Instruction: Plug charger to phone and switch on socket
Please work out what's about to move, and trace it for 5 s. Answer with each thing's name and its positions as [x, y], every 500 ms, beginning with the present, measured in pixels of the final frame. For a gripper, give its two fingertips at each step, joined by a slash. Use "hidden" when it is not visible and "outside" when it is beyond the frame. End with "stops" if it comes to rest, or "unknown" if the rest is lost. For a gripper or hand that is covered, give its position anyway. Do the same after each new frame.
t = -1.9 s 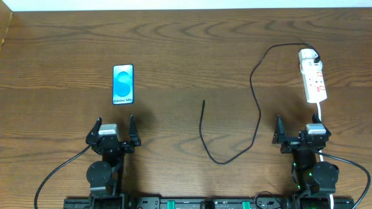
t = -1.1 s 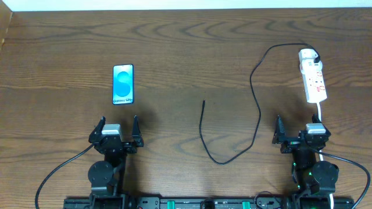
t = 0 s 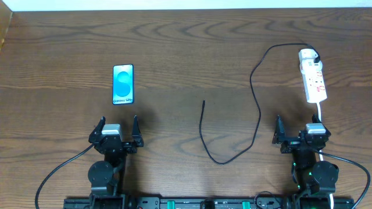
robot's left gripper: [106, 117]/[136, 118] [106, 117]/[136, 118] [106, 117]/[136, 118] [106, 117]/[136, 118] [106, 117]/[136, 118] [104, 108]/[135, 109] [98, 80]/[130, 80] [96, 62]/[127, 58] [90, 57]/[119, 53] [92, 67]/[116, 63] [105, 70]/[106, 70]

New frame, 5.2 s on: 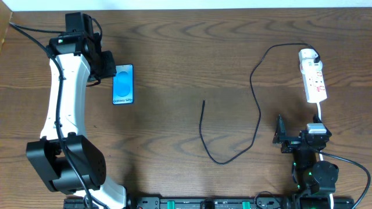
robot's left gripper: [99, 71]/[112, 69] [106, 72]/[113, 71] [122, 86]/[123, 85] [109, 84]/[136, 82] [111, 78]/[137, 77] [107, 77]/[133, 75] [109, 73]/[135, 71] [110, 75]/[134, 73] [110, 78]/[135, 76] [110, 79]/[134, 77] [111, 82]/[135, 80]

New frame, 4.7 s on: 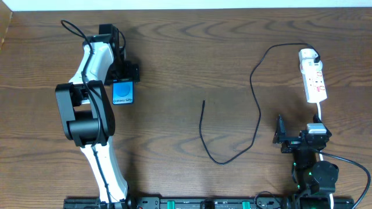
robot's left gripper: [111, 82]/[135, 80] [111, 82]/[135, 80] [112, 83]/[136, 81] [112, 83]/[136, 81] [112, 84]/[136, 81] [113, 89]/[137, 87] stops

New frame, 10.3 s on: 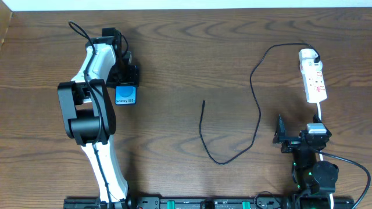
phone with blue screen: [126, 84] [122, 82] [141, 77] [162, 66] [169, 59] stops
robot's left gripper: [117, 85]/[135, 85] [113, 81]/[132, 82] [134, 80]/[150, 77] [161, 72]/[169, 59] [169, 67]/[170, 47] stops

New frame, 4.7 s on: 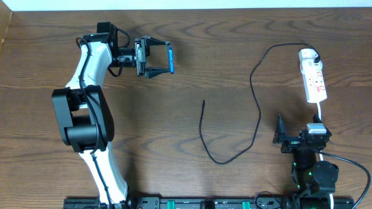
phone with blue screen: [170, 57] [170, 57] [170, 57] [170, 58] [170, 58] [184, 62] [190, 64] [195, 54] [205, 48] [216, 48] [230, 50]
robot's left gripper: [170, 67]/[169, 45] [170, 67]/[169, 45] [170, 67]/[169, 45] [170, 67]/[169, 45] [170, 67]/[170, 47] [183, 71]/[185, 52] [189, 73]/[193, 55] [194, 63]/[199, 45] [209, 54]/[218, 36] [221, 53]/[232, 34] [229, 60]/[240, 40]
robot's right gripper: [280, 116]/[313, 116] [280, 116]/[313, 116] [280, 116]/[313, 116] [280, 116]/[314, 115] [283, 113]/[317, 112] [296, 107]/[335, 107] [281, 82]/[316, 78] [261, 65]/[287, 60] [258, 62]/[279, 64] [229, 72]/[248, 70] [228, 71]/[249, 68]

